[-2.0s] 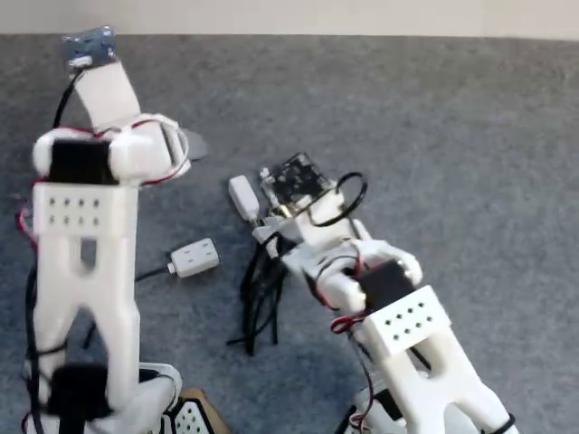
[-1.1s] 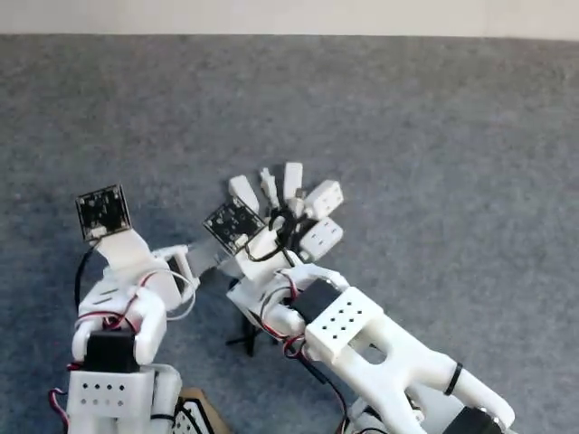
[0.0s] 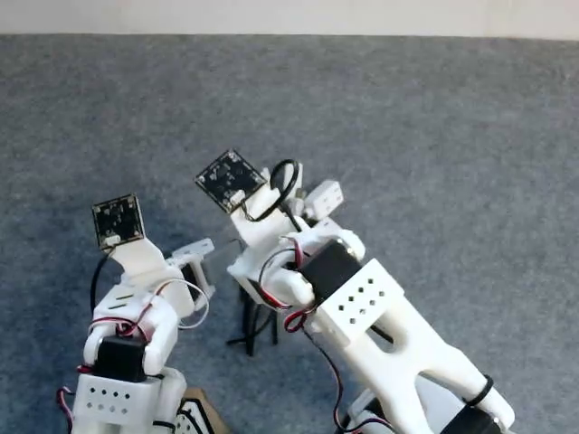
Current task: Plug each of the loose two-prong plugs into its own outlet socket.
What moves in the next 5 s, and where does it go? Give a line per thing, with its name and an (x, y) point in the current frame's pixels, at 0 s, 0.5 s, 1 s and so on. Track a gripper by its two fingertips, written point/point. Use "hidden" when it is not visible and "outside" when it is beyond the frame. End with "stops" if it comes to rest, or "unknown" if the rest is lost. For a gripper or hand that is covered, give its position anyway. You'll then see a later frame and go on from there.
left gripper: (237, 241)/(240, 248) (180, 197)/(180, 205) (123, 153)/(119, 163) outside outside outside outside outside outside outside outside
right gripper: (234, 250)/(244, 237) (240, 247)/(250, 234) (245, 244)/(255, 231) (226, 228)/(236, 214) (197, 212)/(204, 197) (198, 231)/(202, 215) (199, 242)/(201, 226) (204, 229)/(204, 212) (204, 245)/(204, 229) (208, 256)/(208, 240) (216, 252)/(218, 236)

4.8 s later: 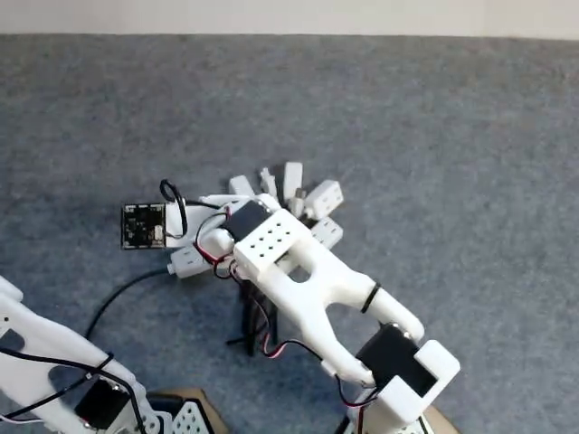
white outlet socket with black cord: (194, 258) (194, 258) (194, 258) (194, 258) (194, 258) (214, 257) (186, 280) (166, 297) (166, 297) (166, 297) (196, 308)
left gripper: outside (31, 186)/(43, 193) (172, 179)/(172, 188) (209, 256)/(196, 263) (204, 272)/(196, 281) (216, 282)/(207, 291) (179, 297)/(172, 303) (156, 328)/(149, 335) (187, 311)/(180, 318) (183, 304)/(170, 316) (217, 315)/(205, 327)
right gripper: (211, 263)/(211, 247) (223, 235)/(230, 220) (242, 290)/(248, 275) (252, 331)/(258, 316) stops

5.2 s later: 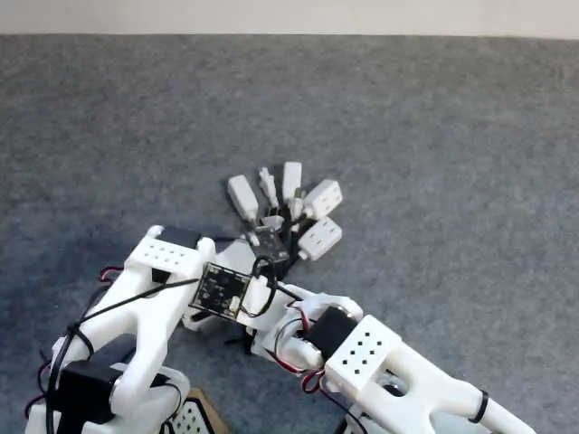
left gripper: (231, 319)/(219, 331) (214, 306)/(203, 319) (175, 256)/(167, 268) (81, 263)/(82, 271) (54, 277)/(57, 284) (54, 279)/(57, 286) (52, 280)/(55, 288) (52, 280)/(54, 288) (51, 282)/(54, 290) stops
right gripper: (250, 334)/(256, 318) (248, 332)/(253, 316) (241, 317)/(243, 301) (230, 318)/(227, 301) (223, 320)/(218, 305) (216, 316)/(210, 301) (212, 315)/(206, 299) (209, 311)/(203, 296) (209, 310)/(204, 294) (211, 307)/(206, 291) (213, 307)/(208, 292)

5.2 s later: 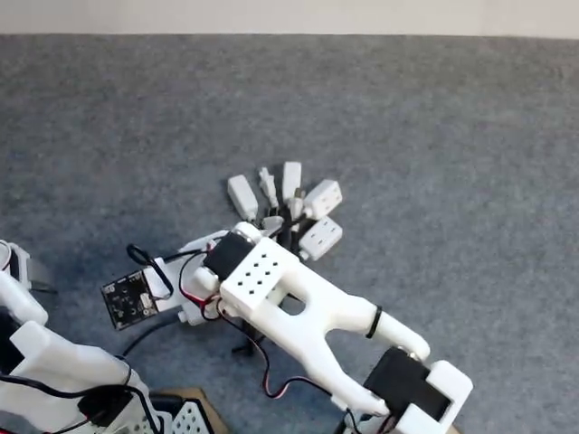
left gripper: (54, 285)/(57, 292) (55, 285)/(58, 292) (55, 285)/(58, 292) (54, 285)/(57, 292) (78, 280)/(78, 288) (139, 269)/(132, 277) (141, 207)/(145, 214) (131, 197)/(134, 203) (122, 200)/(126, 207) stops
right gripper: (214, 308)/(209, 293) (211, 310)/(205, 295) (211, 317)/(206, 301) (224, 307)/(222, 291) (266, 279)/(271, 264) (344, 269)/(355, 257) (368, 280)/(379, 268) (369, 298)/(380, 285) (366, 307)/(377, 293) (361, 310)/(372, 296) (346, 303)/(357, 289)

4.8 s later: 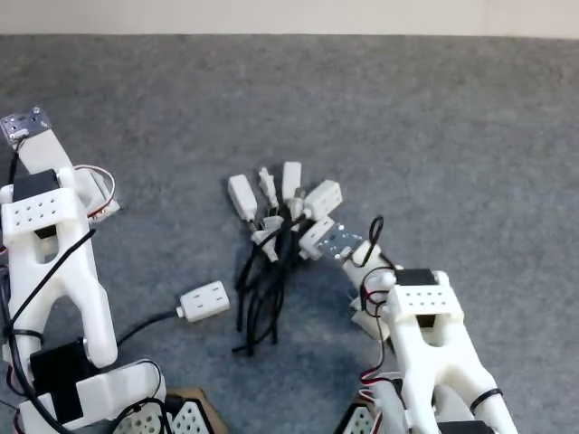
white two-prong plug: (362, 304) hidden hidden hidden hidden hidden (234, 270) (234, 278) (242, 274) hidden hidden
left gripper: (122, 203)/(126, 209) (124, 200)/(128, 207) (125, 196)/(129, 203) (176, 232)/(180, 244) (215, 261)/(218, 274) (224, 273)/(226, 285) (221, 267)/(225, 287) (220, 263)/(225, 284) (198, 248)/(198, 262) (134, 200)/(132, 214) (82, 187)/(82, 197)
right gripper: (360, 312)/(371, 298) (325, 289)/(336, 276) (284, 269)/(294, 255) (242, 285)/(251, 271) (234, 292)/(243, 278) (235, 282)/(244, 268) (233, 280)/(243, 265) (233, 287)/(243, 273) (241, 283)/(251, 269) (244, 278)/(252, 263) (233, 286)/(235, 271)

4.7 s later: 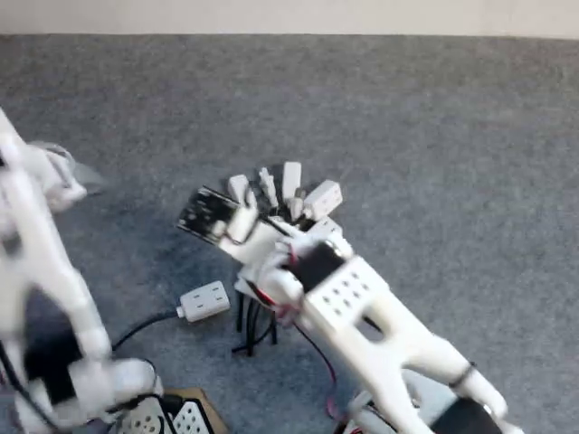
left gripper: (104, 181)/(100, 192) (68, 192)/(69, 200) (45, 198)/(50, 205) stops
right gripper: (242, 278)/(250, 262) (227, 292)/(225, 276) (216, 299)/(210, 284) (215, 299)/(209, 283) (215, 301)/(210, 286) (215, 304)/(209, 289) (214, 307)/(208, 292) (213, 307)/(207, 291) (210, 305)/(204, 289) (209, 305)/(203, 289) (213, 302)/(208, 286)

